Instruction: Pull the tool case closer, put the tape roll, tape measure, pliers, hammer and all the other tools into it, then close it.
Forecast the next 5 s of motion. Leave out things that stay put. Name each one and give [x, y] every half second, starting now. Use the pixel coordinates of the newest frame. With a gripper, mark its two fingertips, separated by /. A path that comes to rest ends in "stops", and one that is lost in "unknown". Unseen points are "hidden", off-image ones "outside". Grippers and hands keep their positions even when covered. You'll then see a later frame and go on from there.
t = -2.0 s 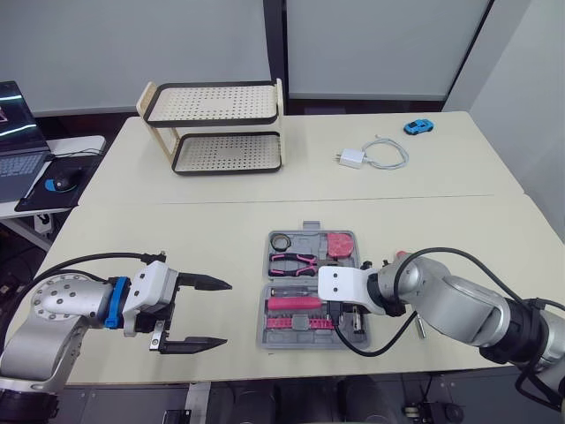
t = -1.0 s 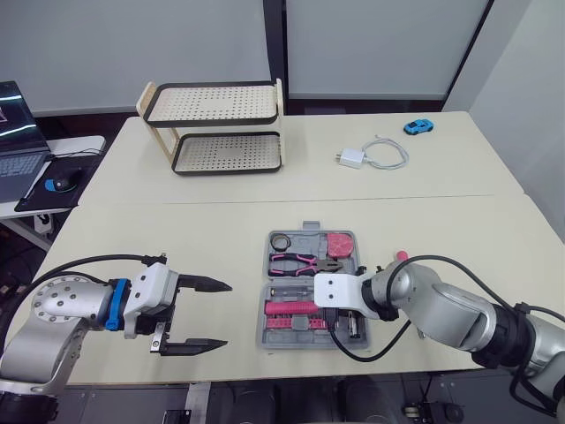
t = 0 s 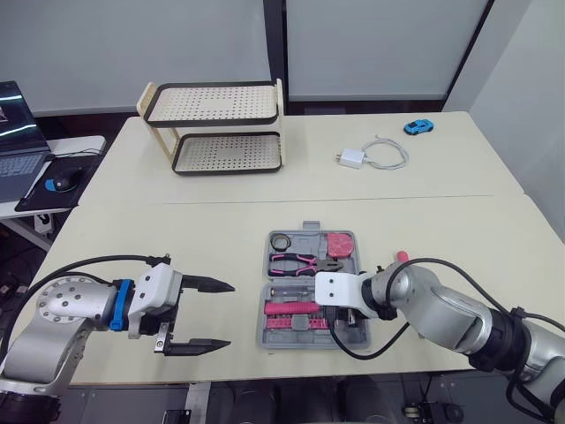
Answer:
left gripper: [235, 290]/[231, 342] [238, 290]/[234, 342] [238, 289]/[235, 342] [238, 289]/[235, 342] [239, 289]/[236, 341] [241, 291]/[237, 344] [226, 279]/[227, 329] [187, 269]/[196, 312] [147, 259]/[164, 295] [176, 254]/[190, 293] [250, 251]/[254, 299]
right gripper: [324, 314]/[325, 299] [300, 302]/[299, 289] [299, 302]/[300, 299] [306, 303]/[307, 300] [310, 305]/[311, 302] [310, 305]/[311, 302] [337, 290]/[341, 263] [407, 290]/[424, 264] [478, 290]/[506, 265] [479, 288]/[512, 266] [433, 285]/[467, 266]

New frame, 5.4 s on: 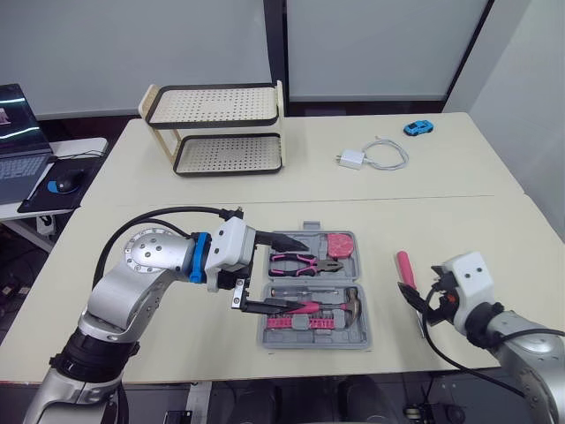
pink-handled screwdriver: [411, 292] [411, 292] [411, 292] [413, 291] [414, 298] [416, 295] [418, 292] [391, 302] [340, 323] [320, 332] [323, 334]
left gripper: [309, 249]/[305, 305] [309, 254]/[304, 309] [308, 260]/[303, 313] [308, 264]/[303, 321] [300, 267]/[297, 322] [302, 265]/[297, 321] [304, 263]/[299, 320] [287, 273]/[279, 334] [252, 296]/[239, 355] [234, 308]/[218, 367] [227, 313]/[211, 373]
right gripper: [397, 282]/[431, 267] [396, 285]/[427, 275] [395, 289]/[423, 283] [410, 296]/[418, 294] [411, 300]/[418, 299] [413, 298]/[420, 296] [416, 295]/[423, 292] [392, 305]/[396, 300] [343, 326]/[345, 321] [325, 335]/[325, 329] [327, 336]/[327, 331]

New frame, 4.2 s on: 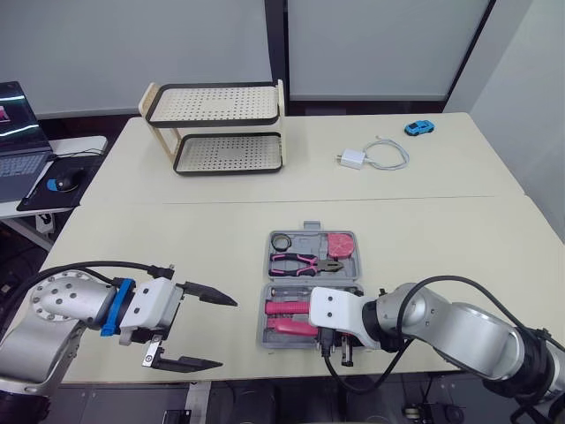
pink-handled screwdriver: [319, 331] [322, 333] [324, 334] [323, 335] [322, 335] [330, 335] [342, 325] [332, 319] [311, 322] [301, 334] [301, 336]
left gripper: [237, 305]/[222, 364] [231, 310]/[215, 370] [226, 315]/[209, 375] [226, 316]/[210, 376] [226, 317]/[210, 377] [227, 316]/[210, 377] [229, 312]/[213, 372] stops
right gripper: [324, 334]/[324, 329] [326, 335]/[326, 330] [327, 337]/[327, 331] [327, 337]/[327, 332] [326, 338]/[326, 333] [334, 338]/[334, 332] [346, 328]/[346, 323] [336, 321]/[335, 316] [317, 324]/[316, 319] [307, 336]/[306, 330] [306, 338]/[305, 333]

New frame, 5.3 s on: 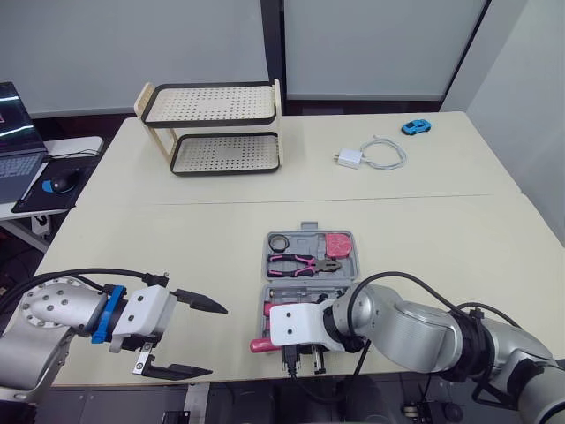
pink-handled screwdriver: [302, 340] [318, 339] [313, 338] stops
right gripper: [307, 342]/[306, 337] [322, 342]/[322, 337] [318, 341]/[318, 336] [317, 340]/[317, 335] [318, 339]/[318, 334] [316, 338]/[316, 333] [317, 340]/[317, 333] [318, 342]/[318, 332] [317, 341]/[317, 332] [315, 339]/[315, 332] [313, 337]/[313, 332]

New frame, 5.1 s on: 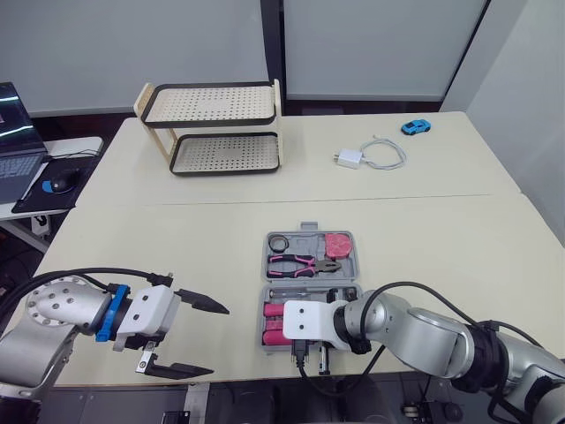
left gripper: [230, 313]/[214, 371] [230, 313]/[214, 371] [230, 314]/[214, 372] [229, 316]/[213, 375] [229, 315]/[214, 374] [229, 314]/[214, 373] [229, 313]/[214, 371] [231, 313]/[215, 371] [224, 299]/[213, 353] [232, 288]/[226, 324] [247, 286]/[243, 304]
right gripper: [313, 337]/[313, 332] [310, 336]/[310, 332] [291, 324]/[291, 321] [275, 320]/[275, 317] [280, 331]/[281, 328] [285, 336]/[286, 333] [290, 342]/[290, 339] [293, 338]/[293, 334] [313, 303]/[314, 301] [337, 290]/[339, 287] [351, 285]/[353, 283]

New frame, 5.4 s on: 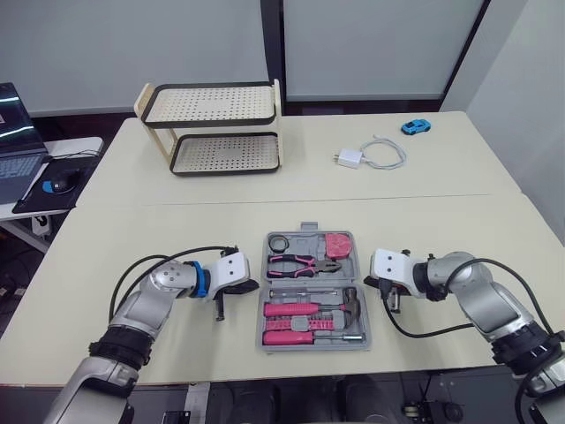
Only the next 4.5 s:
pink-handled hammer: [314, 307] [317, 309] [321, 311] [326, 323] [325, 335] [324, 333] [323, 329] stops
pink-handled screwdriver: [313, 337] [317, 340] [321, 342] [326, 356] [326, 368] [325, 367] [323, 361] stops
grey tool case: [313, 290] [317, 292] [320, 294] [325, 305] [325, 315] [324, 314] [323, 309] stops
left gripper: [259, 284]/[257, 287] [267, 286]/[264, 289] [276, 287]/[271, 291] [282, 297]/[275, 301] [281, 307]/[274, 311] [280, 306]/[274, 310] [280, 299]/[274, 303] [279, 299]/[273, 303] [278, 299]/[272, 303] [250, 301]/[247, 304]
right gripper: [363, 282]/[365, 279] [361, 283]/[363, 280] [359, 283]/[361, 281] [365, 295]/[366, 292] [365, 305]/[367, 302] [365, 303]/[366, 300] [364, 300]/[366, 297] [363, 299]/[365, 297] [363, 299]/[365, 296] [388, 279]/[391, 274]

